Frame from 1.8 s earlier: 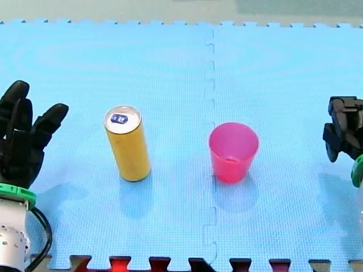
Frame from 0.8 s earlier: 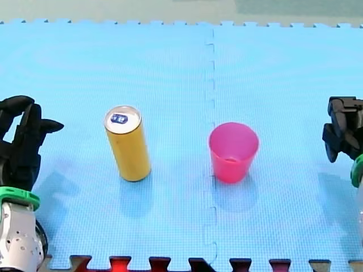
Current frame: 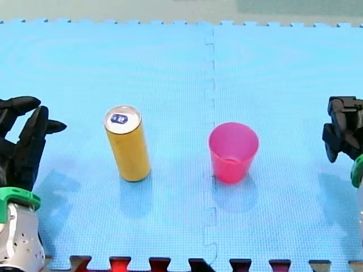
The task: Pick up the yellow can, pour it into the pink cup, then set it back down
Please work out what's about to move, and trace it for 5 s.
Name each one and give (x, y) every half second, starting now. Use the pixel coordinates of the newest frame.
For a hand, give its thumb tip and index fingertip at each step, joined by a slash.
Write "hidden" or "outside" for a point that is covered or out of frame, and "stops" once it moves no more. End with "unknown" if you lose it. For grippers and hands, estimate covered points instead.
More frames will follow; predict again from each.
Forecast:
left hand: (65, 126)/(39, 101) (76, 131)/(54, 94) (83, 145)/(70, 97) (85, 161)/(83, 107) (90, 167)/(93, 112) (104, 166)/(105, 114) (117, 162)/(115, 114) (119, 161)/(116, 112) (125, 159)/(119, 108) (130, 160)/(123, 105) (131, 155)/(122, 103)

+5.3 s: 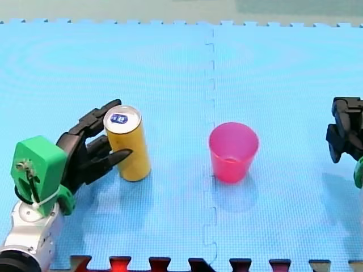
yellow can: (128, 144) (128, 144) (128, 144) (128, 144) (129, 143) (133, 144) (133, 145) (127, 144) (128, 138) (141, 107) (159, 96)
left hand: (131, 151)/(120, 102) (127, 151)/(118, 104) (126, 153)/(118, 106) (130, 155)/(125, 106) (139, 151)/(138, 105) (142, 151)/(145, 107) (143, 158)/(145, 114) (140, 159)/(135, 120) (141, 154)/(135, 115) (155, 128)/(150, 84) (174, 119)/(168, 71)
right hand: (335, 162)/(347, 135) (335, 162)/(347, 135) (333, 163)/(345, 135) (333, 162)/(344, 135) (333, 160)/(345, 133) (332, 160)/(344, 133) (332, 161)/(344, 134) (331, 161)/(342, 134) (330, 161)/(342, 134) (328, 160)/(340, 133) (324, 159)/(336, 132)

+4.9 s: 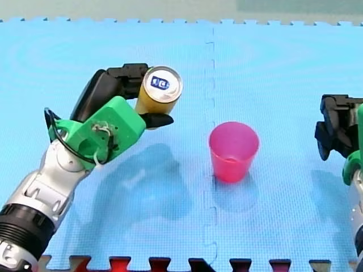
yellow can: (157, 98) (168, 89) (174, 83) (181, 79) (190, 76) (204, 79) (204, 80) (203, 80) (199, 78) (198, 76) (200, 74)
left hand: (172, 120)/(165, 73) (183, 114)/(179, 63) (186, 113)/(191, 58) (190, 108)/(201, 54) (195, 105)/(211, 50) (208, 107)/(226, 53) (208, 110)/(225, 59) (205, 110)/(222, 61) (202, 108)/(218, 61) (198, 105)/(217, 59) (196, 101)/(219, 61)

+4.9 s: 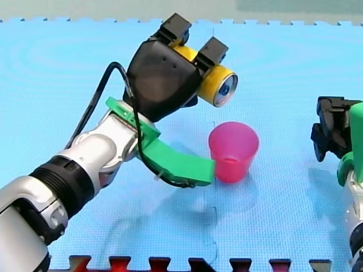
yellow can: (200, 74) (198, 74) (197, 74) (196, 74) (196, 74) (196, 73) (195, 72) (191, 69) (163, 52) (159, 47) (158, 59)
left hand: (196, 101)/(219, 61) (194, 101)/(217, 63) (193, 101)/(215, 64) (192, 101)/(213, 65) (192, 101)/(213, 64) (192, 100)/(213, 63) (192, 99)/(213, 61) (191, 95)/(210, 55) (176, 79)/(182, 27) (176, 71)/(168, 11) (172, 81)/(157, 24)

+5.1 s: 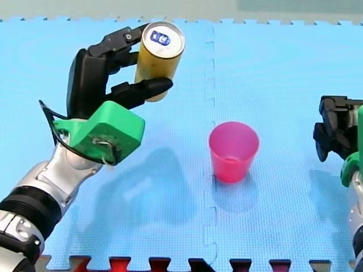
yellow can: (158, 61) (149, 88) (139, 108) (132, 118) (137, 125) (144, 133) (145, 136) (148, 143) (148, 145) (146, 149) (141, 150)
left hand: (171, 83)/(155, 27) (158, 101)/(143, 58) (146, 118)/(132, 78) (139, 126)/(125, 88) (142, 132)/(129, 97) (148, 137)/(135, 104) (151, 142)/(139, 109) (157, 154)/(147, 116) (159, 160)/(146, 119) (155, 163)/(141, 123) (147, 161)/(132, 125)
right hand: (323, 160)/(335, 133) (323, 161)/(335, 134) (324, 162)/(337, 135) (328, 163)/(340, 135) (331, 162)/(343, 134) (334, 161)/(346, 133) (336, 160)/(348, 132) (337, 160)/(349, 132) stops

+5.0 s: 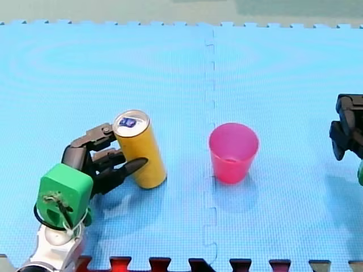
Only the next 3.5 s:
left hand: (147, 160)/(132, 125) (157, 168)/(132, 117) (157, 170)/(123, 112) (152, 171)/(123, 112) (134, 172)/(121, 112) (101, 178)/(97, 110) (94, 177)/(90, 109) (94, 177)/(90, 109)

